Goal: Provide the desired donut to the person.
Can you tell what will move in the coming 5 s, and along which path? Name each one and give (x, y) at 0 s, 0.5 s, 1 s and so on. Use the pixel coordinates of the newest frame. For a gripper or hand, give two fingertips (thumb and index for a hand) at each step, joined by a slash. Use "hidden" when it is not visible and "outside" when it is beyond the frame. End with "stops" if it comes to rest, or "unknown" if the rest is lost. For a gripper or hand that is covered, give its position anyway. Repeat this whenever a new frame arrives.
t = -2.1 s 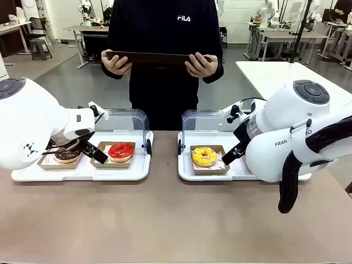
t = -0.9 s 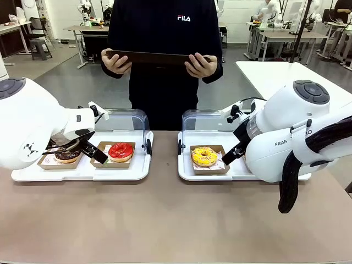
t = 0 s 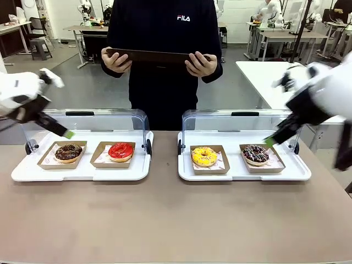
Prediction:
dark serving tray with handles: (158, 59) (158, 59) (158, 59) (158, 59) (157, 59) (157, 59) (156, 63) (157, 72) (162, 73) (168, 74) (170, 74)
hand on the left: (112, 48)/(118, 53) (112, 48)/(118, 53) (111, 48)/(117, 54) (111, 48)/(117, 54) (110, 48)/(116, 54) (110, 48)/(116, 53) (109, 57)/(115, 66) (106, 77)/(112, 92) (109, 85)/(111, 98) (112, 93)/(109, 105) (114, 98)/(108, 110)
hand on the right: (204, 54)/(196, 52) (204, 54)/(196, 52) (203, 54)/(195, 52) (202, 54)/(195, 53) (201, 54)/(194, 52) (201, 54)/(194, 52) (200, 59)/(196, 61) (200, 70)/(202, 80) (204, 71)/(207, 81) (207, 72)/(211, 82) (208, 72)/(213, 82)
robot's left gripper: (75, 138)/(59, 126) (26, 125)/(13, 114) (13, 113)/(1, 103) (9, 118)/outside (7, 123)/outside stops
robot's right gripper: (275, 132)/(262, 146) (316, 107)/(308, 123) (320, 104)/(316, 118) (320, 102)/(317, 115) (321, 102)/(317, 116) stops

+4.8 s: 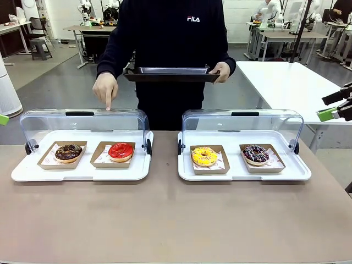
red glazed donut in paper box: (113, 155) (113, 155) (113, 155) (113, 155) (113, 155) (113, 155) (113, 155) (114, 155) (114, 155) (111, 152) (110, 147)
hand on the right: (210, 73)/(214, 82) (207, 71)/(211, 81) (207, 69)/(212, 80) (206, 69)/(211, 79) (206, 68)/(211, 79) (207, 70)/(212, 80) (206, 71)/(211, 81) (205, 70)/(211, 81) (204, 70)/(210, 81) stops
robot's left gripper: (7, 122)/outside (7, 122)/outside (14, 126)/(4, 113) (71, 155)/(68, 137) (93, 177)/(92, 156) (95, 180)/(98, 158) (100, 173)/(102, 152) (99, 169)/(100, 157) (100, 167)/(100, 158) (99, 165)/(99, 165) (98, 159)/(98, 158)

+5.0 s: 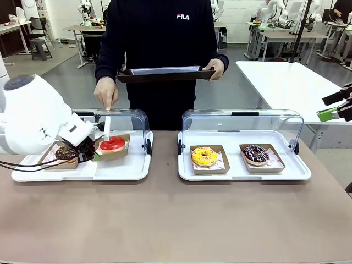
red glazed donut in paper box: (110, 147) (96, 136) (61, 134) (58, 136) (58, 136) (58, 136) (58, 136) (58, 136) (58, 136) (64, 125) (113, 96)
dark serving tray with handles: (166, 74) (166, 74) (166, 75) (168, 76) (164, 77) (164, 86) (164, 94) (164, 101) stops
hand on the left: (114, 102)/(108, 111) (114, 102)/(108, 111) (114, 102)/(108, 111) (119, 74)/(127, 87) (121, 73)/(122, 87) (117, 80)/(119, 93) (114, 87)/(116, 99) (111, 92)/(113, 103) (110, 92)/(113, 103) stops
hand on the right: (203, 69)/(209, 80) (203, 69)/(209, 80) (202, 69)/(209, 80) (205, 70)/(211, 81) (202, 71)/(208, 82) (207, 80)/(213, 91) (212, 88)/(217, 99) (216, 94)/(221, 106) stops
robot's left gripper: (98, 159)/(98, 158) (82, 147)/(82, 147) (38, 145)/(38, 145) (32, 147)/(32, 147) (33, 147)/(33, 147) (33, 147)/(33, 147) (33, 147)/(33, 147) (33, 147)/(33, 147) (33, 147)/(33, 147) (36, 140)/(36, 140) (98, 96)/(99, 96)

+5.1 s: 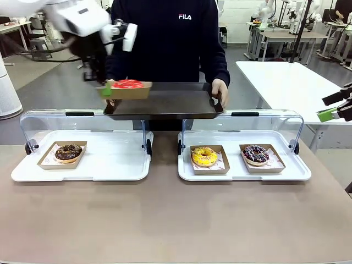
red glazed donut in paper box: (125, 90) (144, 89) (145, 94) (142, 97) (142, 98) (142, 98) (142, 98) (141, 96) (140, 91) (140, 86) (141, 85)
dark serving tray with handles: (164, 101) (164, 101) (164, 101) (164, 101) (164, 101) (164, 101) (164, 101) (162, 98) (161, 94) (159, 89) (159, 88)
hand on the left: (108, 92)/(113, 103) (108, 92)/(113, 103) (108, 92)/(113, 103) (108, 92)/(113, 103) (108, 92)/(113, 103) (108, 92)/(112, 103) (108, 92)/(112, 103) (109, 92)/(111, 102) (111, 88)/(111, 98) (116, 82)/(113, 92) (118, 79)/(113, 91)
hand on the right: (215, 94)/(220, 104) (215, 94)/(220, 104) (215, 94)/(220, 104) (215, 94)/(220, 104) (214, 94)/(220, 104) (214, 94)/(220, 104) (212, 95)/(220, 104) (208, 96)/(218, 102) (204, 90)/(214, 98) (199, 84)/(207, 92) (202, 89)/(208, 94)
robot's left gripper: (111, 93)/(111, 93) (132, 95)/(132, 95) (132, 98)/(132, 98) (128, 106)/(130, 91) (123, 104)/(126, 88) (124, 104)/(127, 89) (123, 107)/(127, 92) (124, 106)/(127, 91) (124, 106)/(127, 91) (120, 104)/(122, 89) (48, 113)/(49, 99)

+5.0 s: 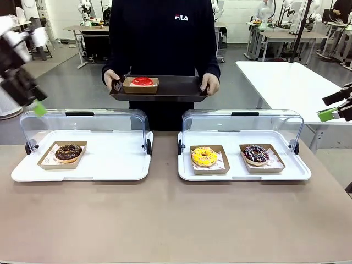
red glazed donut in paper box: (141, 85) (145, 84) (143, 82) (142, 82) (142, 81) (140, 80) (138, 79) (136, 79) (134, 79) (132, 79) (137, 79)
dark serving tray with handles: (159, 88) (164, 86) (161, 85) (160, 85) (160, 84) (157, 83) (155, 82) (153, 82) (151, 82) (149, 82) (154, 82)
hand on the left: (118, 79)/(113, 91) (122, 82)/(120, 97) (119, 82)/(116, 94) (119, 81)/(115, 90) (119, 80)/(115, 89) (117, 79)/(113, 87) (116, 78)/(111, 86) (114, 78)/(109, 85) (112, 78)/(107, 85) (110, 78)/(105, 85) (116, 77)/(110, 85)
hand on the right: (202, 89)/(208, 94) (204, 89)/(211, 91) (203, 87)/(209, 91) (200, 89)/(208, 92) (204, 88)/(211, 93) (223, 93)/(232, 100) (242, 97)/(252, 107) (248, 101)/(261, 110) (245, 103)/(261, 110) stops
robot's left gripper: (48, 113)/(49, 99) (19, 135)/(20, 119) (14, 138)/(16, 121) (15, 128)/(15, 111) (16, 123)/(15, 107) stops

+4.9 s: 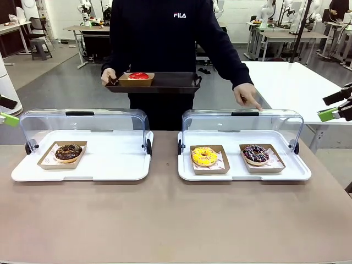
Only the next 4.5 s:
chocolate donut with multicolored sprinkles in paper box: (262, 158) (262, 158) (262, 158) (262, 158) (262, 158) (262, 158) (261, 159) (260, 160) (269, 153) (292, 136)
hand on the right: (243, 104)/(261, 110) (245, 103)/(261, 110) (245, 102)/(261, 110) (246, 102)/(261, 110) (247, 101)/(261, 110) (248, 101)/(261, 111) (248, 101)/(261, 111) (248, 101)/(261, 111) (239, 98)/(248, 107) (216, 91)/(215, 98)
robot's right gripper: (325, 103)/(320, 117) (306, 118)/(307, 136) (287, 152)/(295, 172) (274, 160)/(285, 180) (274, 157)/(284, 176) (274, 159)/(280, 169) (276, 166)/(277, 169) (276, 168)/(276, 168) (283, 170)/(284, 171) (317, 153)/(317, 154)

